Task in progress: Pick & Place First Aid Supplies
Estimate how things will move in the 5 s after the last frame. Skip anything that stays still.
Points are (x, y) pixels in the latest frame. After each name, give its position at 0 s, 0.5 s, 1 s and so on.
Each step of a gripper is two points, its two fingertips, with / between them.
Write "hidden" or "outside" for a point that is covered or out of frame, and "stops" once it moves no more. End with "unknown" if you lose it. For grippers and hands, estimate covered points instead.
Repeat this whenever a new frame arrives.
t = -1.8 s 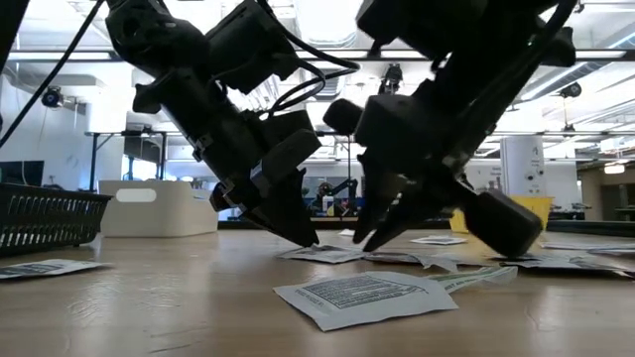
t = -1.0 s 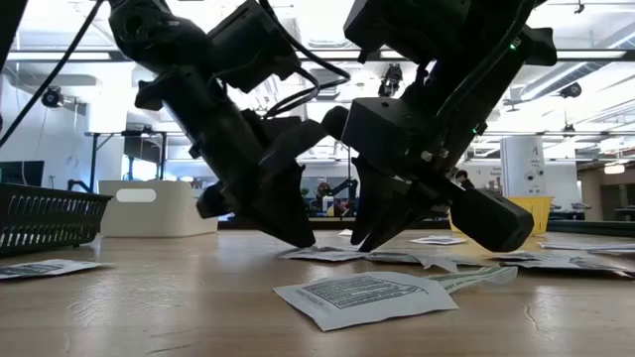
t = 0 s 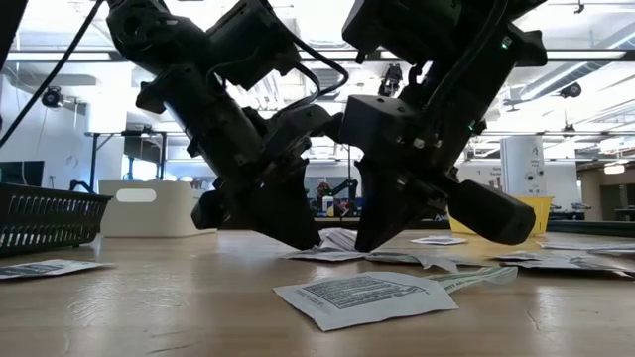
white printed packet: (323, 255) (317, 255) (313, 256) (313, 256) (313, 256) (313, 256) (313, 256) (313, 256) (311, 256) (301, 258) (299, 259)
robot's left gripper: (271, 316)/(281, 315) (296, 254)/(303, 253) (297, 227)/(301, 228) (293, 227)/(295, 230) (306, 222)/(304, 227) (301, 253)/(301, 259) (297, 261)/(297, 266) (294, 268)/(295, 271) (289, 273)/(292, 274) (283, 282)/(288, 279) (284, 281)/(289, 279)
robot's right gripper: (374, 267)/(372, 266) (374, 257)/(374, 257) (384, 239)/(383, 239) (402, 177)/(402, 177) (383, 165)/(383, 165) (356, 210)/(356, 210) (353, 207)/(358, 214) (350, 234)/(359, 242) (357, 245)/(367, 255) (369, 238)/(378, 252) (357, 242)/(368, 255)

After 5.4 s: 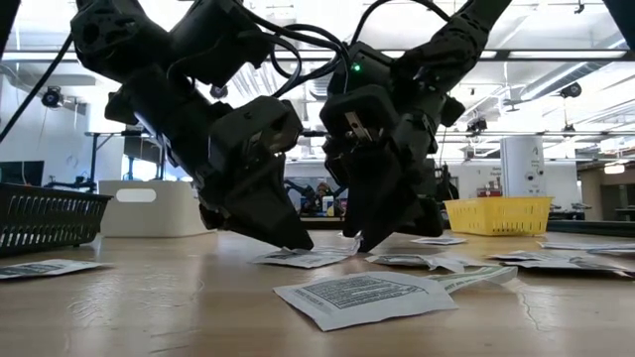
striped packet: (334, 248) (337, 248) (348, 246) (386, 225) (417, 157) (443, 170) (449, 136) (477, 147) (482, 182) (485, 192) hidden
robot's left gripper: (286, 279)/(291, 277) (301, 266)/(306, 264) (305, 239)/(308, 236) (318, 177)/(321, 170) (328, 134)/(331, 124) (337, 120)/(340, 110) (331, 129)/(334, 119) (329, 133)/(332, 124) (328, 135)/(330, 126) (327, 137)/(329, 128) (321, 145)/(324, 137)
robot's right gripper: (355, 246)/(366, 259) (363, 257)/(364, 258) (371, 244)/(371, 244) (408, 204)/(408, 204) (439, 139)/(439, 139) (464, 154)/(464, 154) (465, 127)/(465, 127) (489, 141)/(489, 141) (491, 176)/(491, 176) (495, 188)/(495, 188) (492, 187)/(497, 188)

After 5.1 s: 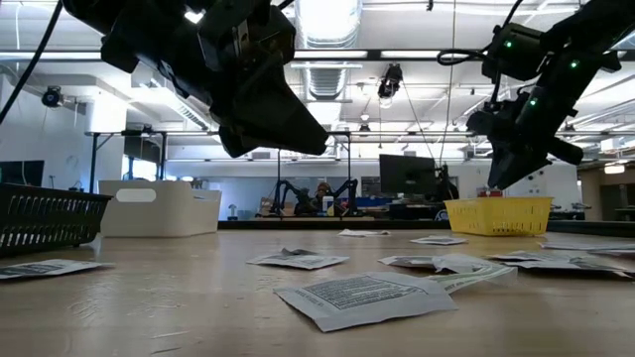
white printed packet: (298, 259) (298, 259) (298, 259) (298, 259) (298, 259) (298, 259) (298, 259) (293, 258) (285, 257) (283, 256) (274, 248)
robot's left gripper: (321, 146)/(323, 138) (306, 148)/(306, 138) (282, 157)/(278, 149) (289, 126)/(286, 119) (301, 150)/(294, 143) (316, 188)/(311, 187) (298, 233)/(293, 238) (283, 246)/(278, 252) (270, 259)/(268, 262) (267, 261)/(267, 262) (261, 249)/(261, 249)
robot's right gripper: (491, 186)/(498, 188) (474, 152)/(483, 157) (480, 132)/(483, 137) (480, 123)/(482, 127) (479, 126)/(481, 130) stops

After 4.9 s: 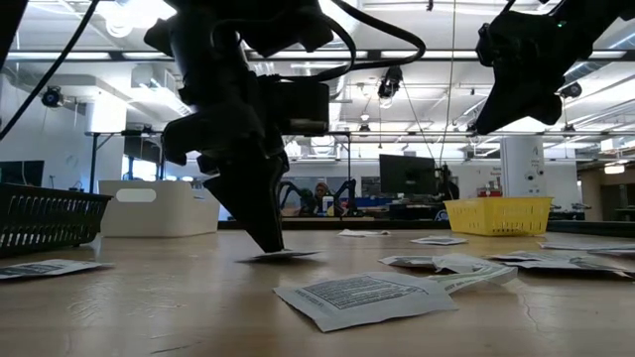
white printed packet: (280, 256) (251, 214) (225, 155) (200, 105) (165, 141) (158, 169) hidden hidden hidden hidden hidden
robot's left gripper: (266, 255)/(266, 255) (245, 215)/(245, 215) (218, 145)/(218, 145) (196, 95)/(196, 95) (154, 140)/(154, 140) (146, 168)/(146, 168) (141, 173)/(141, 173) (141, 168)/(146, 170) (153, 155)/(162, 160) (212, 121)/(219, 121) (262, 126)/(268, 125)
robot's right gripper: (479, 129)/(481, 132) (481, 133)/(482, 136) (482, 128)/(483, 131) (483, 120)/(483, 123) (478, 131)/(479, 134) (471, 156)/(473, 158) (454, 115)/(453, 119) (453, 112)/(453, 117) (449, 99)/(448, 103) (499, 92)/(496, 98) (564, 153)/(564, 156)

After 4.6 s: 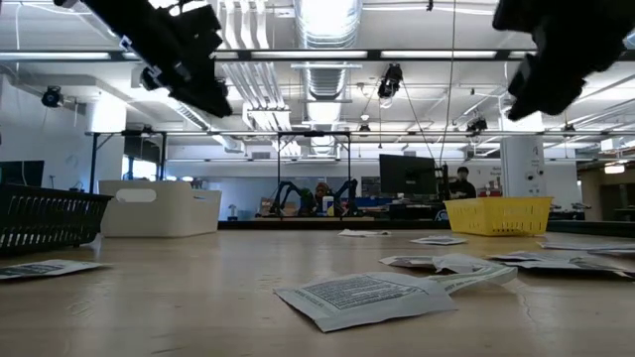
striped packet: (591, 247) (591, 247) (591, 247) (591, 247) (532, 248) (472, 247) (444, 247) (439, 247) (435, 246) stops
robot's left gripper: (224, 114)/(230, 113) (275, 135)/(281, 134) (333, 151)/(341, 152) (352, 157)/(361, 158) (358, 161)/(367, 160) (352, 171)/(360, 171) (382, 185)/(391, 183) (397, 230)/(406, 231) (376, 253)/(385, 253) (371, 261)/(380, 261) (369, 263)/(379, 262)
robot's right gripper: (517, 112)/(514, 116) (566, 155)/(566, 158) (578, 187)/(579, 188) (602, 242)/(603, 240) (534, 246)/(536, 245) (466, 252)/(468, 252) (451, 244)/(453, 244) (447, 242)/(449, 242) (446, 229)/(448, 230) (502, 173)/(503, 176) (527, 197)/(531, 202)

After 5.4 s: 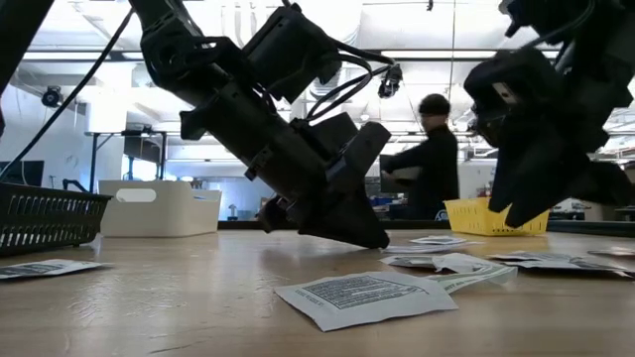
striped packet: (429, 247) (428, 247) (428, 247) (428, 247) (430, 247) (425, 240) (424, 210) (440, 170) (453, 161) (465, 152) (475, 145)
robot's left gripper: (358, 275)/(368, 273) (356, 276)/(366, 275) (355, 277)/(366, 275) (357, 275)/(368, 273) (368, 265)/(378, 263) (362, 242)/(371, 240) (355, 229)/(363, 229) (338, 215)/(345, 215) (302, 179)/(308, 179) (270, 172)/(277, 171) (272, 169)/(279, 168)
robot's right gripper: (495, 211)/(509, 223) (477, 212)/(494, 228) (464, 237)/(483, 253) (456, 240)/(474, 255) (462, 246)/(466, 250) (461, 240)/(461, 240) (458, 201)/(458, 201) (468, 147)/(468, 147) (463, 121)/(463, 121) (478, 133)/(478, 133) (493, 144)/(493, 144)

